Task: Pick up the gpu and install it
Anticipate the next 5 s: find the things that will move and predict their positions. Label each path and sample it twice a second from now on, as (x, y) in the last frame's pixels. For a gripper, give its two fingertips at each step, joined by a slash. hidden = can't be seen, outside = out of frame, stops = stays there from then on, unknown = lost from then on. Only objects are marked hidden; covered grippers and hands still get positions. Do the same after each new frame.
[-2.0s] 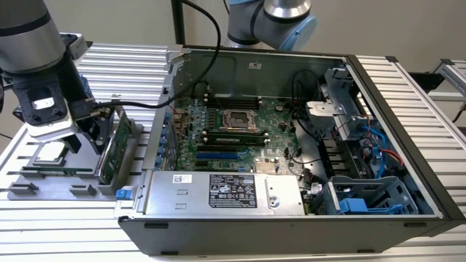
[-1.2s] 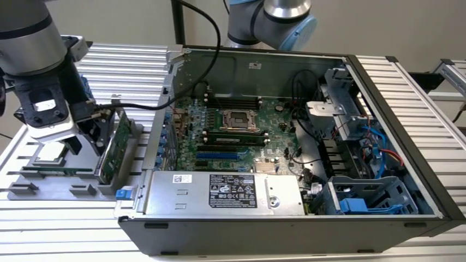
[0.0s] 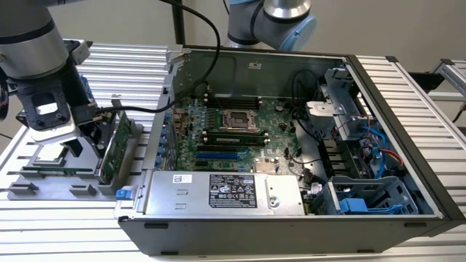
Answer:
gripper: (112, 152)/(62, 150) (112, 153)/(62, 151) (113, 154)/(63, 152) (113, 155)/(64, 153) (114, 156)/(65, 154) (115, 156)/(66, 154) (117, 156)/(68, 154) (118, 156)/(69, 154) stops

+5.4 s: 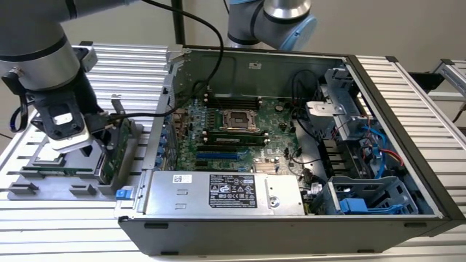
gripper: (120, 152)/(73, 150) (122, 151)/(75, 149) (124, 149)/(78, 147) (126, 146)/(80, 144) (127, 144)/(83, 142) (128, 143)/(84, 141) stops

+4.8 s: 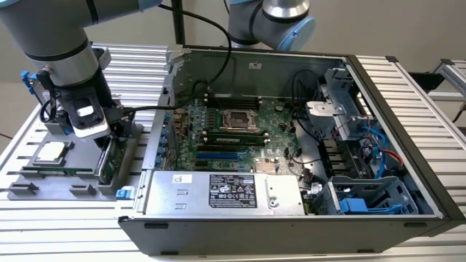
gripper: (131, 143)/(88, 141) (131, 143)/(88, 141) (131, 143)/(88, 141) (111, 146)/(111, 146) stops

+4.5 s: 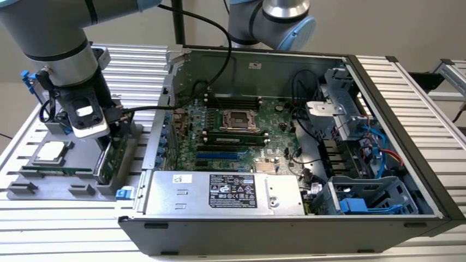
green graphics card: (113, 150) (113, 150) (112, 149) (112, 149) (111, 148) (110, 147) (109, 145) (108, 144) (108, 143) stops
gripper: (111, 146)/(111, 146) (111, 146)/(111, 146) (111, 146)/(111, 146) (110, 144)/(110, 144) (109, 142)/(109, 142) (108, 141)/(108, 141) (108, 140)/(108, 140) (108, 139)/(108, 139) (107, 138)/(107, 138) (106, 136)/(106, 136) (105, 134)/(105, 134)

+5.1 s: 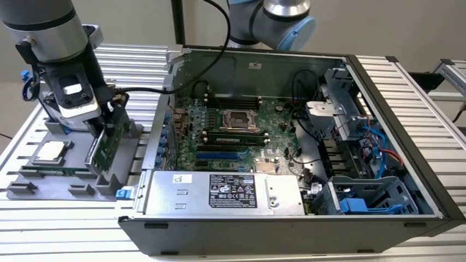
green graphics card: (106, 140) (105, 138) (104, 137) (103, 135) (102, 133) (101, 131) (100, 129) (99, 127) (98, 126) stops
gripper: (105, 134)/(105, 134) (104, 132)/(104, 132) (103, 130)/(103, 130) (102, 128)/(102, 128) (101, 126)/(101, 126) (100, 123)/(100, 123) (99, 121)/(99, 121) (98, 119)/(98, 119) (97, 117)/(97, 117) stops

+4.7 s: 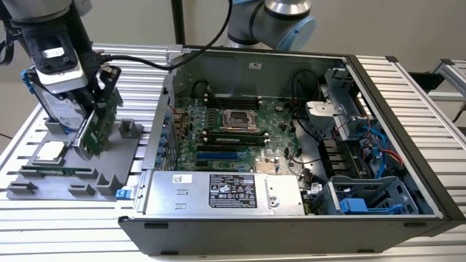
green graphics card: (98, 124) (97, 122) (96, 121) (95, 119) (95, 118) (93, 116) (92, 114) (91, 112) (90, 110) (89, 108) (88, 107)
gripper: (96, 115)/(96, 115) (95, 114)/(95, 114) (94, 112)/(94, 112) (94, 110)/(94, 110) (92, 108)/(92, 108) (91, 106)/(91, 106) (90, 103)/(90, 103) (89, 101)/(89, 101) (88, 99)/(88, 99) (87, 98)/(87, 98) (87, 96)/(87, 96)

